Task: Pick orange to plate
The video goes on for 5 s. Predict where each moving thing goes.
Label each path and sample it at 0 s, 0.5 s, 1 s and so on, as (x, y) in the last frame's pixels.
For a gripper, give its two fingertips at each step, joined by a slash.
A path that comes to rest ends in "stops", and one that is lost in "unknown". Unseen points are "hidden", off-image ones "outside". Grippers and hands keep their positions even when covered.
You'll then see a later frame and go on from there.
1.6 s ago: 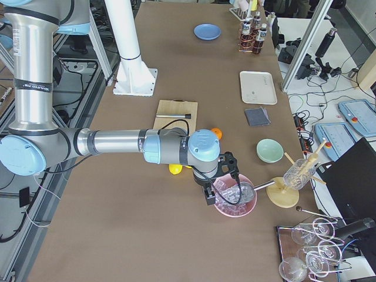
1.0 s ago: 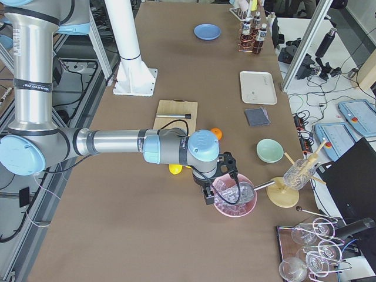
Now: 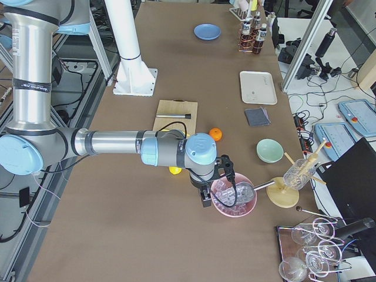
robot's left gripper: outside outside outside outside outside outside (214, 9)/(213, 12) (213, 19)/(213, 23) (212, 26)/(211, 29) (211, 28)/(211, 29) (213, 29)/(213, 29)
robot's right gripper: (199, 180)/(205, 201) (198, 181)/(203, 202) (195, 181)/(201, 203) (194, 181)/(200, 203) (194, 182)/(199, 204) (194, 183)/(199, 204) (193, 182)/(198, 204) (194, 179)/(199, 199) (194, 178)/(199, 198) (194, 178)/(198, 198) (196, 175)/(201, 195)

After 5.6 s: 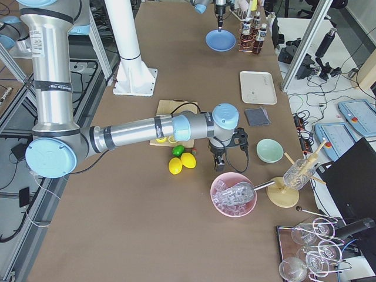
blue plate: (220, 41) (217, 53) (214, 66) (212, 72) (209, 74) (209, 76) stops
orange: (215, 135) (215, 135) (215, 135) (215, 135) (215, 135) (215, 135) (215, 129) (215, 108) (211, 88) (207, 76) (206, 76)
robot's left gripper: (219, 32)/(219, 33) (215, 49)/(215, 49) (211, 59)/(212, 59) (208, 64)/(208, 64) (206, 65)/(206, 65) (206, 65)/(206, 65) (205, 64)/(206, 65) (207, 50)/(208, 54) (215, 30)/(215, 34) (217, 23)/(217, 26) (218, 22)/(217, 25)
robot's right gripper: (212, 151)/(216, 169) (215, 130)/(219, 146) (215, 121)/(218, 136) (214, 118)/(217, 131) (215, 122)/(219, 135) (215, 129)/(218, 141) (216, 129)/(219, 138) (217, 105)/(218, 114) (209, 79)/(208, 88) (208, 72)/(207, 80) (207, 73)/(206, 81)

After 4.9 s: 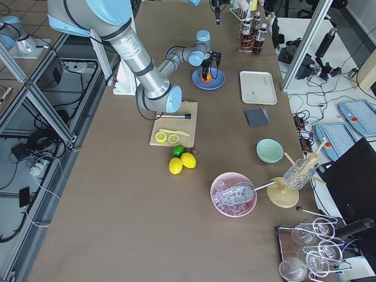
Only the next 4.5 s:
robot's left gripper: (218, 22)/(217, 25) (217, 21)/(217, 25) (220, 12)/(219, 16) outside/(214, 2) outside outside outside outside stops
robot's right gripper: (207, 73)/(206, 80) (209, 71)/(207, 81) (219, 74)/(218, 85) (232, 105)/(236, 118) (225, 153)/(232, 170) (209, 177)/(215, 196) (210, 182)/(216, 201) (211, 185)/(217, 204) (214, 183)/(221, 202) (217, 180)/(224, 199)

